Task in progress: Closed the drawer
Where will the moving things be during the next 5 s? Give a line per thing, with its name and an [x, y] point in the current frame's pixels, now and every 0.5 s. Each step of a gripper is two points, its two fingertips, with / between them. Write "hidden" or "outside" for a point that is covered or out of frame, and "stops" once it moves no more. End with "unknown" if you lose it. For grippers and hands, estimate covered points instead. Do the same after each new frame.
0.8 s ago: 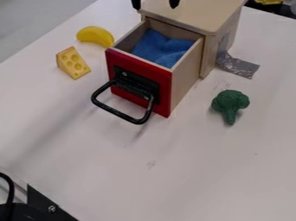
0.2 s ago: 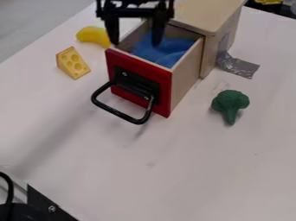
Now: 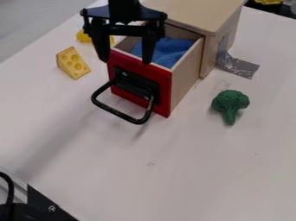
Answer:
wooden drawer with red front and black handle: [153, 69] [156, 66] [170, 52] [182, 40] [185, 36] [185, 35] [183, 36] stops
black robot gripper: [105, 62]/[146, 64] [94, 91]/[129, 97] [104, 88]/[137, 93] [117, 75]/[149, 79] [121, 70]/[152, 74] [121, 73]/[152, 76] [122, 70]/[154, 71] [128, 58]/[160, 56] [106, 48]/[145, 46] [109, 42]/[150, 44] [112, 36]/[156, 42]

